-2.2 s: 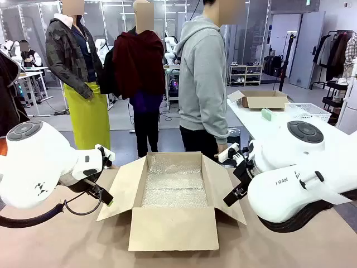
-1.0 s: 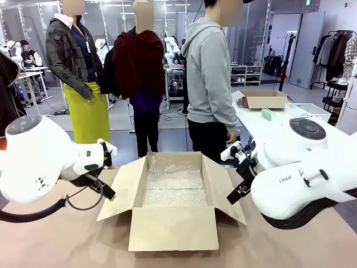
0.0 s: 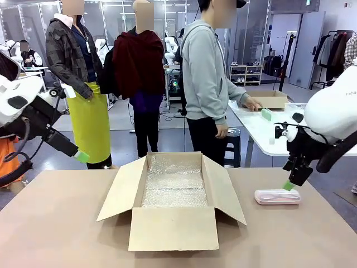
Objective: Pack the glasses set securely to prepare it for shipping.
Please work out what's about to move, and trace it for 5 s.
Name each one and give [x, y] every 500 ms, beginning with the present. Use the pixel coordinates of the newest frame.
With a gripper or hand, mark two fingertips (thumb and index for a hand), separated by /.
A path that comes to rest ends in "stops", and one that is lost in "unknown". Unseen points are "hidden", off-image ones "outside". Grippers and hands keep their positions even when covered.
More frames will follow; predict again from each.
pink glasses case with clear lid: [277, 197] [277, 197] [277, 197] [277, 197] [277, 197] [277, 197] [277, 193] [275, 171] [236, 157] [192, 160] [178, 174]
green glasses case with clear lid: [268, 114] [263, 112] [258, 110] [255, 107] [254, 102] [253, 99] [252, 94] [254, 93] hidden hidden [257, 88]
hand on the left: [225, 135]/[218, 138] [251, 119]/[249, 122] [278, 103]/[281, 106] [298, 107]/[302, 110] [301, 102]/[304, 105] [269, 92]/[269, 95] [254, 89]/[256, 91] [257, 89]/[260, 90] outside outside [254, 89]/[259, 90]
hand on the right: [257, 108]/[263, 107] [254, 106]/[256, 108] [250, 105]/[250, 110] outside outside [245, 95]/[249, 99] [245, 92]/[248, 97] outside outside outside [249, 87]/[255, 90]
robot's right gripper: [287, 171]/[287, 188] [287, 171]/[287, 188] [280, 176]/[290, 192] [279, 179]/[289, 194] [276, 189]/[283, 204] [276, 197]/[281, 207] [276, 196]/[279, 203] [277, 174]/[282, 183] [240, 155]/[242, 163] [191, 160]/[191, 168] [178, 173]/[177, 182]

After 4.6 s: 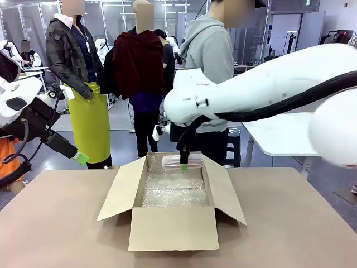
pink glasses case with clear lid: [183, 162] [176, 178] [177, 179] stops
green glasses case with clear lid: hidden [257, 88] hidden hidden hidden hidden hidden hidden [232, 120] [235, 118] [238, 116]
hand on the left: outside [254, 89]/[259, 90] [251, 91]/[254, 93] [247, 93]/[250, 95] [245, 94]/[248, 96] [245, 94]/[248, 97] [238, 108]/[238, 112] [236, 115]/[237, 121] [236, 120]/[237, 129] [237, 118]/[239, 128] [238, 115]/[240, 124]
hand on the right: outside [249, 87]/[255, 90] [247, 87]/[252, 92] [245, 88]/[250, 93] [244, 90]/[249, 94] [244, 91]/[249, 95] [241, 106]/[241, 110] [239, 112]/[239, 117] [237, 115]/[238, 122] [240, 115]/[240, 122] [243, 113]/[243, 120]
robot's right gripper: [186, 161]/[185, 169] [178, 177]/[177, 185] [178, 175]/[176, 186] [178, 172]/[175, 183] [178, 173]/[176, 184] [178, 173]/[176, 184] [187, 152]/[183, 163] [213, 154]/[204, 164] [265, 165]/[247, 170] [315, 163]/[288, 165] [319, 161]/[291, 163]

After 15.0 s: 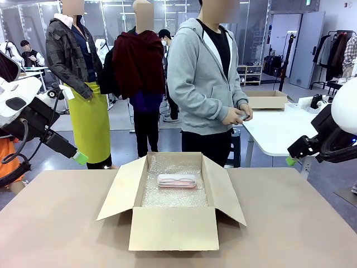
green glasses case with clear lid: [243, 116] [243, 116] [243, 116] [243, 117] [243, 117] [243, 118] [244, 118] [250, 125] [267, 143] [276, 163] [274, 188]
hand on the left: [243, 113]/[243, 122] [243, 113]/[243, 122] [243, 113]/[243, 123] [243, 114]/[244, 123] [244, 115]/[246, 124] [246, 116]/[247, 124] [247, 118]/[248, 125] [252, 125]/[254, 131] [263, 142]/[268, 145] [268, 162]/[277, 164] [267, 186]/[278, 190]
hand on the right: [248, 113]/[247, 120] [248, 113]/[247, 120] [248, 113]/[247, 120] [248, 114]/[247, 121] [248, 114]/[247, 122] [248, 114]/[249, 121] [249, 114]/[250, 121] [246, 115]/[248, 122] [239, 117]/[239, 123] [235, 118]/[234, 124] [234, 117]/[233, 123]

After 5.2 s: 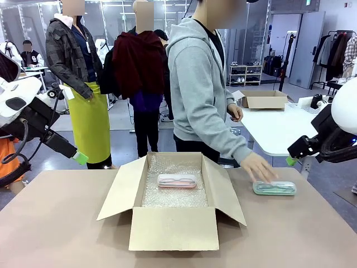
hand on the left: [267, 175]/[278, 178] [235, 154]/[230, 158] [230, 148]/[227, 151] [261, 135]/[267, 137] [263, 139]/[269, 142] [265, 133]/[266, 136] [273, 103]/[275, 106] [268, 98]/[268, 102] [255, 111]/[252, 115] [270, 118]/[271, 122] [279, 122]/[283, 126]
hand on the right: [237, 116]/[235, 121] [249, 110]/[247, 115] [254, 106]/[253, 111] [251, 107]/[250, 111] [248, 115]/[249, 121] [252, 117]/[257, 121] [253, 110]/[257, 114] [254, 104]/[257, 108] outside outside outside
robot's right gripper: [318, 161]/[291, 163] [319, 162]/[291, 162] [311, 152]/[285, 151] [298, 155]/[275, 155] [296, 155]/[274, 156] [289, 156]/[274, 164] [274, 162]/[278, 175] [274, 172]/[281, 185] [273, 179]/[280, 192] [274, 187]/[279, 199] [275, 192]/[278, 198]

